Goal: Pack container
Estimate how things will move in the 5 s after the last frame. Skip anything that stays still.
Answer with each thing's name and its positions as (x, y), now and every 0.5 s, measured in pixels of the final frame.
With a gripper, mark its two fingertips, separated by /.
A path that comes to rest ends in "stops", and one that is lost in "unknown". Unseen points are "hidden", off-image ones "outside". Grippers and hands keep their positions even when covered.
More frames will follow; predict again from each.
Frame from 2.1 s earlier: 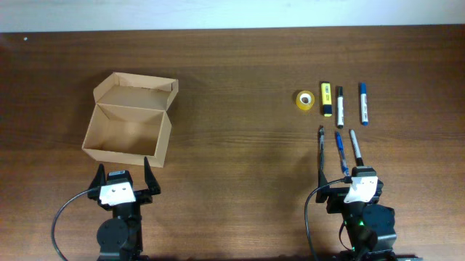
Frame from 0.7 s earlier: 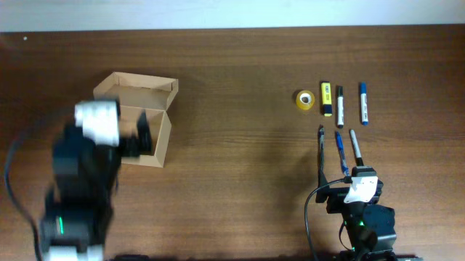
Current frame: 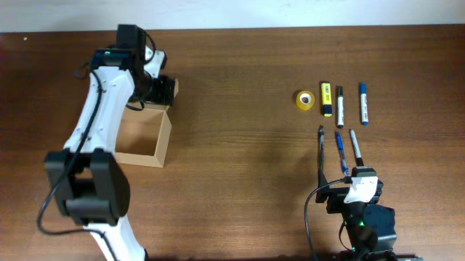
open cardboard box: (131, 120) (131, 121) (131, 123) (131, 124) (132, 125) (142, 104) (178, 75) (222, 93) (223, 97) (225, 103) (225, 103)
robot's left gripper: (149, 100)/(172, 102) (151, 108)/(172, 109) (141, 101)/(164, 103) (153, 114)/(175, 117) (164, 140)/(167, 141) (179, 110)/(179, 110) (222, 85)/(223, 85) (258, 106)/(258, 106) (249, 105)/(267, 103) (229, 68)/(254, 66) (113, 58)/(145, 48)
robot's right gripper: (321, 171)/(358, 168) (321, 171)/(358, 168) (321, 171)/(358, 168) (321, 171)/(358, 168) (321, 171)/(358, 168) (321, 171)/(358, 168) (321, 171)/(358, 168) (321, 171)/(358, 168) (321, 171)/(358, 168) (321, 171)/(358, 168) (316, 164)/(353, 158)

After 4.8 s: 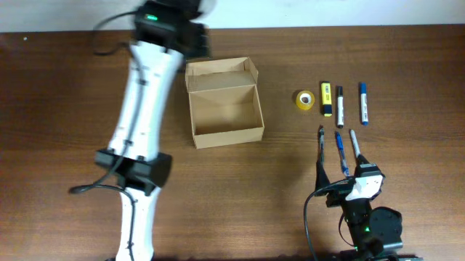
yellow tape roll: (305, 100) (305, 100) (305, 100) (305, 100) (305, 101) (305, 101) (305, 102) (308, 103) (304, 111) (305, 93) hidden
robot's left gripper: (161, 53)/(192, 47) (78, 65)/(116, 48) stops
robot's right gripper: (319, 162)/(357, 156) (316, 127)/(354, 120) (296, 61)/(331, 58) (284, 93)/(310, 92) (281, 99)/(306, 98) (282, 103)/(304, 102) (283, 104)/(305, 103) (284, 104)/(307, 103) (299, 112)/(299, 112) (301, 101)/(301, 101) (235, 76)/(235, 76)

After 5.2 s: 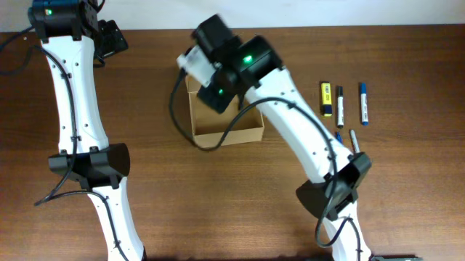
yellow highlighter: (326, 99) (326, 99) (326, 99) hidden (326, 99) (326, 99) (326, 99) (325, 99) (325, 99) (327, 100) (296, 33)
robot's right gripper: (211, 97)/(212, 96) (216, 120)/(216, 120) (220, 134)/(227, 123) (218, 72)/(231, 61) (327, 56)/(345, 56) (322, 101)/(337, 103) (315, 110)/(330, 112) (315, 104)/(330, 106) (321, 106)/(329, 108) (326, 111)/(328, 111) (294, 52)/(296, 51)

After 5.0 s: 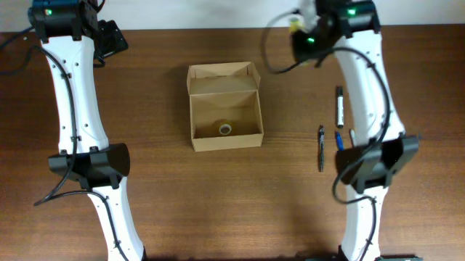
yellow highlighter: (296, 33) (237, 88) (230, 112) (234, 122) stops
white marker with black cap: (340, 107) (340, 107) (340, 107) (340, 107) (340, 107) (338, 98) (287, 93) (218, 110) (226, 126) stops
robot's right gripper: (294, 52)/(296, 51) (235, 95)/(236, 93) (239, 125)/(239, 123) (232, 108)/(239, 91) (353, 70)/(376, 71) (336, 117)/(344, 118) (265, 47)/(265, 47) (234, 125)/(234, 125) (226, 111)/(235, 92) (338, 44)/(363, 42) (354, 98)/(375, 103)

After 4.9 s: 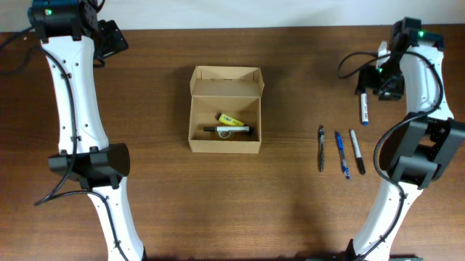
white marker with blue cap: (364, 104) (364, 104) (359, 104) (342, 46) (246, 61) (218, 110) (221, 131) hidden hidden hidden hidden
robot's right gripper: (355, 94)/(377, 99) (349, 109)/(366, 112) (355, 114)/(356, 114) (337, 43)/(338, 43) (239, 86)/(239, 86) (233, 116)/(233, 116) (237, 139)/(240, 125) (238, 80)/(247, 67) (346, 64)/(366, 58) (322, 130)/(337, 131) (320, 142)/(333, 144)

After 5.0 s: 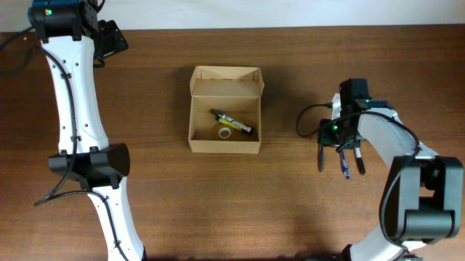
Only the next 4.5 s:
dark grey pen: (321, 149) hidden hidden hidden (221, 115) hidden hidden hidden hidden hidden
robot's right gripper: (320, 142)/(333, 144) (326, 149)/(326, 149) (323, 115)/(323, 115) (247, 83)/(247, 83) (221, 124)/(221, 124) (223, 142)/(225, 124) (248, 85)/(265, 59) (365, 87)/(390, 84) (333, 141)/(353, 141) (330, 151)/(343, 151)

